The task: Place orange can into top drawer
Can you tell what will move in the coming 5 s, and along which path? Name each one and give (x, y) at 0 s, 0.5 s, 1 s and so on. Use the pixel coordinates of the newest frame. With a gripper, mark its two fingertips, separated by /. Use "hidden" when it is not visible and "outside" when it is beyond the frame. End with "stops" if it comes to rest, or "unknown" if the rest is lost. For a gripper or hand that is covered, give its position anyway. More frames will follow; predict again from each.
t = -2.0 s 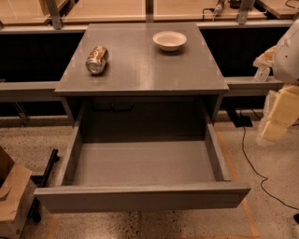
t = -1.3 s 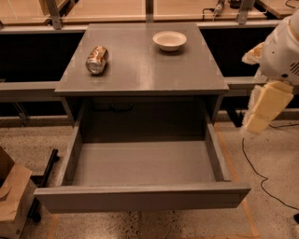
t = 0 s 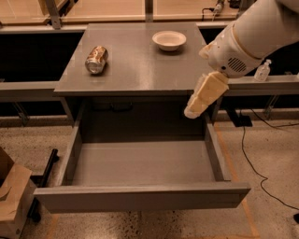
robot gripper: (190, 114)/(200, 54) (151, 93)/(165, 42) (138, 85)/(154, 39) (127, 82)/(148, 37) (107, 79)/(129, 41) (94, 79)/(116, 45) (91, 78)/(113, 45) (87, 78)/(110, 46) (85, 77)/(110, 47) (85, 74)/(111, 46) (86, 69)/(106, 47)

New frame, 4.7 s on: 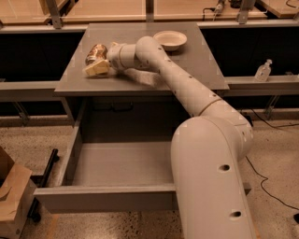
orange can: (96, 57) (93, 54) (92, 53) (92, 52) (92, 50) (96, 52) (103, 61) (113, 74) (122, 93) (123, 95) (125, 111)
robot gripper: (85, 72)/(112, 44) (86, 67)/(103, 48) (87, 64)/(100, 49) (88, 62)/(100, 48) (89, 60)/(100, 48) (95, 60)/(106, 47) (103, 67)/(114, 54) (113, 78)/(125, 66) (124, 98)/(137, 84) (124, 99)/(137, 86) (127, 113)/(139, 101)

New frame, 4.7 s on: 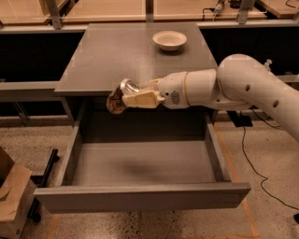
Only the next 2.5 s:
orange can: (123, 96) (127, 118) (131, 141) (134, 161) (135, 169) (136, 171)
robot gripper: (124, 99)/(137, 86) (128, 120)/(140, 108) (132, 141)/(144, 130) (135, 161)/(147, 150) (137, 169)/(149, 159) (138, 172)/(150, 162)

